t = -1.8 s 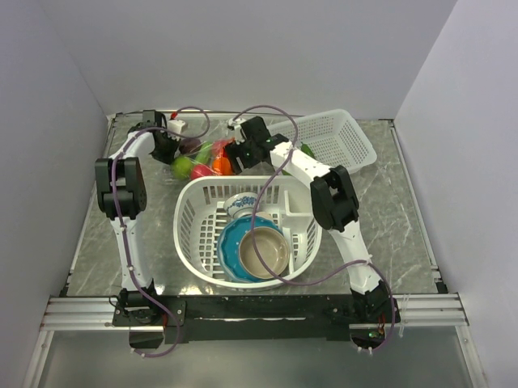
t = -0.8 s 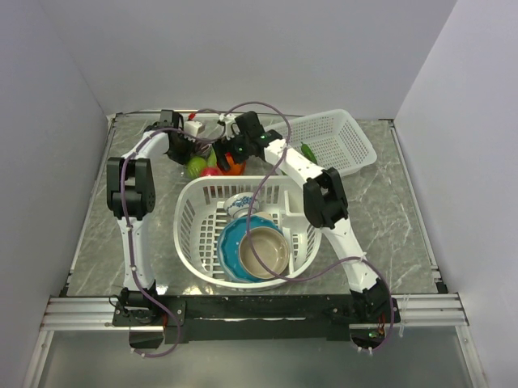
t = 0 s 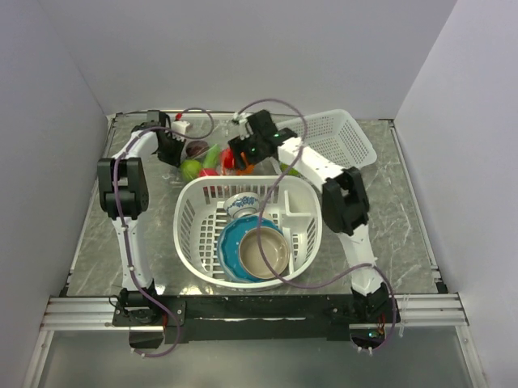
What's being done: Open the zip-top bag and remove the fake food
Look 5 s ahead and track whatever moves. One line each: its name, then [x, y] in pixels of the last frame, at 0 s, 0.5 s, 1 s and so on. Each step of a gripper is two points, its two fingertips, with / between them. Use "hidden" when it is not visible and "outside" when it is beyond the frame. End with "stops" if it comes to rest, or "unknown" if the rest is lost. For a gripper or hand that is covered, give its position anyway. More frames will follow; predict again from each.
orange fruit: [244, 165] [308, 122] [290, 141] [286, 145] [291, 147] stops
bright red tomato: [229, 158] [214, 162] [221, 162] [225, 162] [226, 160] [229, 161] [231, 162] [231, 160] [231, 162] hidden [244, 166]
pinkish red round fruit: [208, 178] [197, 177] [203, 177] [208, 177] [208, 177] [209, 176] [213, 176] [214, 178] [210, 180] [214, 183] [220, 185]
green apple: [191, 170] [179, 170] [186, 168] [190, 169] [191, 169] [193, 168] [196, 167] [198, 167] [197, 168] [199, 169] [203, 171]
dark red apple: [197, 150] [185, 150] [193, 148] [198, 149] [199, 148] [201, 148] [203, 147] [206, 148] [206, 149] [208, 150] [214, 151]
light green gourd: [211, 158] [199, 156] [206, 157] [211, 156] [213, 156] [214, 156] [215, 157] [216, 158] [217, 158] [221, 161] [226, 164]
dark green chili pepper: hidden [309, 155] [324, 156] [329, 159] [334, 159] stops
robot's left gripper: [179, 166]/[179, 166] [168, 167]/[168, 167] [175, 164]/[175, 164] [184, 165]/[184, 165] [183, 164]/[183, 164] [183, 161]/[183, 161] [186, 159]/[186, 159] [190, 161]/[190, 161] [189, 160]/[189, 160] [190, 159]/[190, 159] [195, 146]/[195, 146]
robot's right gripper: [237, 166]/[253, 158] [296, 120]/[318, 122] [245, 151]/[266, 142] [235, 171]/[249, 162] [246, 176]/[262, 167] [243, 165]/[259, 156] [224, 168]/[242, 156] [218, 170]/[236, 158] [220, 185]/[235, 171] [212, 190]/[228, 175] [235, 165]/[256, 155]

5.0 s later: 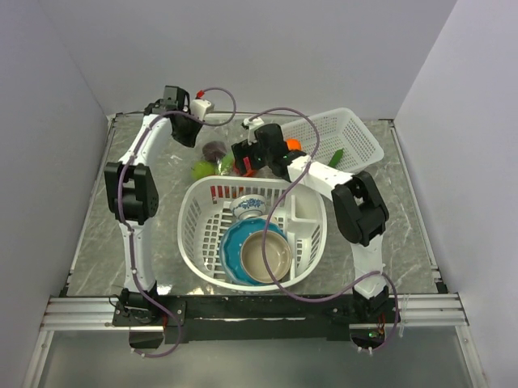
clear zip-top bag: [211, 158] [204, 160] [197, 159] [201, 158] [203, 158] [207, 158] [207, 159] [207, 159] [200, 158] [210, 152] [204, 159]
bright red tomato: [244, 166] [232, 160] [221, 156] [225, 156] [228, 157] [235, 165] [236, 167] [239, 167] [285, 129] [306, 150] [326, 146]
pinkish red round fruit: [220, 185] [217, 185] [208, 175] [211, 173] [213, 173] [216, 179] [218, 180] [218, 180] [211, 174] [220, 176] [219, 176]
green apple: [203, 171] [194, 173] [188, 170] [191, 168] [193, 167] [199, 169] [201, 171] [200, 170] [190, 169] [205, 163] [199, 171]
dark red apple: [215, 151] [202, 152] [192, 149] [195, 149] [199, 148] [206, 150] [207, 150] [207, 150] [190, 150] [213, 147] [209, 152]
light green gourd: [227, 164] [215, 162] [205, 157] [209, 154] [212, 154] [216, 158] [217, 160] [217, 161] [207, 157] [228, 157] [225, 158]
dark green chili pepper: [333, 161] [333, 161] [333, 161] [333, 161] [333, 161] [333, 161] [333, 161] [333, 161] [328, 166] [323, 169] [337, 161]
robot's left gripper: [194, 146]/[194, 146] [172, 156]/[172, 156] [165, 162]/[165, 162] [175, 161]/[175, 161] [178, 159]/[178, 159] [192, 161]/[192, 161] [195, 164]/[195, 164] [193, 163]/[193, 163] [176, 160]/[176, 160] [189, 132]/[189, 132] [177, 154]/[177, 154]
robot's right gripper: [235, 165]/[256, 155] [237, 171]/[258, 161] [233, 167]/[253, 157] [226, 162]/[246, 153] [230, 174]/[249, 165] [223, 172]/[242, 161] [222, 172]/[240, 163] [227, 176]/[243, 168] [269, 124]/[289, 123] [298, 145]/[318, 148] [271, 136]/[297, 135]

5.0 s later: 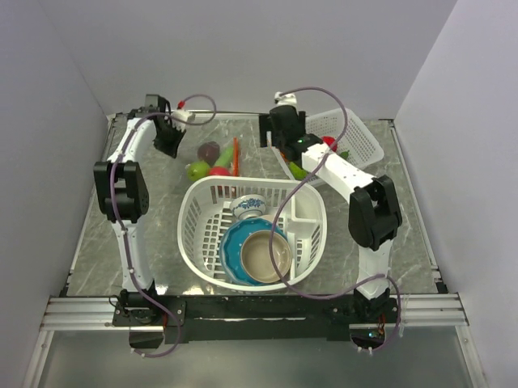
clear zip-top bag: [204, 159] [202, 160] [204, 160] [206, 160] [208, 161] [211, 161] [215, 166] [214, 163] [213, 161] [216, 156] [211, 156]
orange fruit: [290, 149] [292, 148] [292, 148] [292, 148] [291, 149] [292, 149] [292, 149] [297, 148] [306, 146] [312, 142] [313, 141]
pinkish red round fruit: [219, 176] [213, 176] [213, 177] [214, 178] [215, 183] [219, 185] [229, 187] [229, 186] [226, 183] [228, 182] [221, 180]
green apple: [198, 171] [193, 170] [195, 168] [197, 168] [200, 170] [203, 170] [211, 175] [210, 174] [209, 170] [213, 165] [209, 163]
dark red apple: [209, 152] [208, 152] [212, 152] [215, 153] [216, 154] [217, 154] [217, 156] [215, 156] [217, 154] [223, 151] [222, 152]
light green gourd: [225, 158] [222, 159] [224, 161] [225, 163] [227, 164] [227, 165] [231, 166] [251, 161] [287, 152] [314, 158] [318, 158]
robot's left gripper: [176, 157]/[176, 157] [175, 165]/[175, 165] [181, 163]/[181, 163] [185, 164]/[185, 164] [194, 165]/[194, 165] [197, 171]/[197, 171] [203, 181]/[203, 181] [172, 170]/[172, 170] [168, 169]/[168, 169] [186, 141]/[186, 141] [184, 137]/[184, 137]
robot's right gripper: [268, 136]/[294, 134] [239, 160]/[257, 152] [231, 171]/[247, 163] [226, 180]/[242, 172] [215, 182]/[232, 175] [213, 167]/[233, 162] [220, 167]/[233, 165] [231, 165]/[242, 162] [277, 132]/[287, 132] [302, 137]/[326, 141] [263, 137]/[288, 133]

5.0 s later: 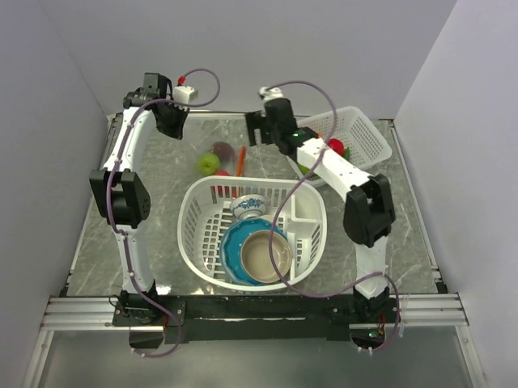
clear zip-top bag: [210, 156] [206, 159] [197, 136] [214, 155] [202, 164] [197, 167] [182, 174] stops
pinkish red round fruit: [221, 180] [212, 179] [193, 146] [219, 174] [219, 174] [213, 176] [181, 178] [184, 170] [188, 168] [193, 165] [193, 165]
green apple: [209, 163] [201, 167] [198, 125] [228, 157] [234, 163] [245, 170] [245, 170] [245, 169] hidden hidden hidden
dark red apple: [222, 152] [219, 151] [204, 144] [208, 138] [202, 132] [203, 128] [202, 130] [202, 129] [206, 129] [210, 129] [242, 127]
robot's left gripper: [182, 138]/[182, 138] [173, 142]/[173, 142] [202, 102]/[202, 102] [194, 133]/[194, 133] [176, 155]/[176, 155] [159, 167]/[159, 167] [150, 180]/[150, 180] [148, 178]/[156, 181] [133, 104]/[159, 114] [196, 116]/[213, 129] [203, 105]/[220, 118]
robot's right gripper: [252, 136]/[277, 130] [240, 167]/[261, 158] [245, 172]/[267, 166] [243, 169]/[264, 164] [238, 163]/[259, 158] [238, 151]/[259, 149] [227, 162]/[248, 157] [235, 176]/[256, 168] [241, 165]/[261, 159] [313, 123]/[334, 131] [314, 128]/[339, 137]

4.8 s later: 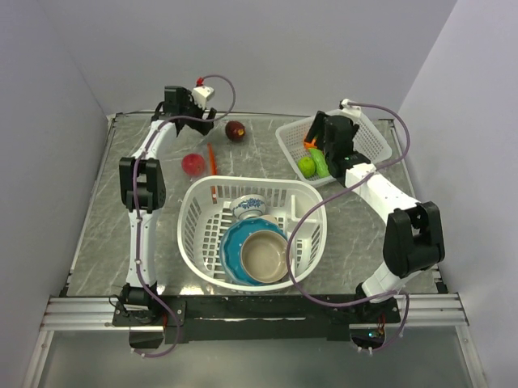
dark red apple: [235, 131] [253, 122] [263, 121] [256, 128] [254, 130] [253, 131] [254, 131] [255, 133] [257, 138] [259, 143] [254, 117]
robot's left gripper: [198, 114]/[214, 126] [220, 102]/[234, 114] [241, 116]/[254, 124] [164, 113]/[183, 114] [208, 110]/[222, 113] [242, 111]/[254, 116] [249, 106]/[265, 113] [249, 116]/[266, 124] [256, 128]/[270, 139] [259, 133]/[270, 143] [244, 102]/[258, 113]
robot's right gripper: [313, 130]/[336, 138] [316, 128]/[340, 137] [262, 86]/[286, 89] [253, 106]/[275, 107] [249, 108]/[269, 114] [255, 113]/[269, 123] [259, 98]/[271, 103] [269, 84]/[282, 82] [272, 86]/[285, 85] [276, 87]/[291, 88] [289, 91]/[305, 94]

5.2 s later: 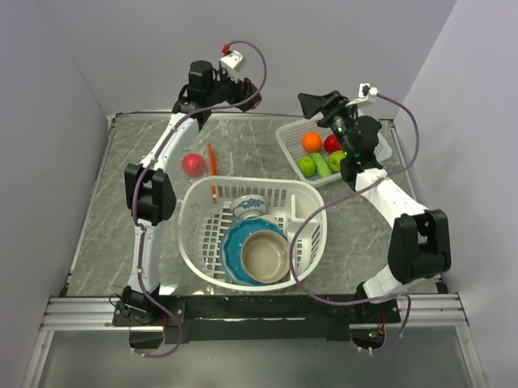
clear zip-top bag: [182, 173] [182, 173] [182, 173] [182, 173] [182, 173] [184, 172] [187, 171] [205, 169] stops
pinkish red round fruit: [193, 165] [193, 165] [193, 165] [193, 165] [194, 166] [200, 169] [202, 175] [217, 176] [222, 173] stops
dark red apple: [251, 99] [293, 125] [310, 143] hidden hidden [316, 149] stops
robot's left gripper: [247, 86]/[262, 98] [303, 125]/[313, 138] [275, 122]/[288, 133] [145, 113]/[163, 114] [155, 162]/[170, 161] [186, 157]/[188, 157] [187, 167]/[189, 167] [213, 167]/[214, 167] [215, 158]/[216, 158] [216, 159]/[216, 159] [223, 172]/[223, 172]
robot's right gripper: [301, 93]/[318, 99] [332, 95]/[351, 103] [324, 93]/[344, 100] [251, 119]/[275, 117] [240, 134]/[260, 130] [248, 148]/[262, 144] [245, 155]/[258, 151] [236, 166]/[246, 159] [229, 181]/[238, 170] [219, 186]/[232, 172] [216, 182]/[232, 168]

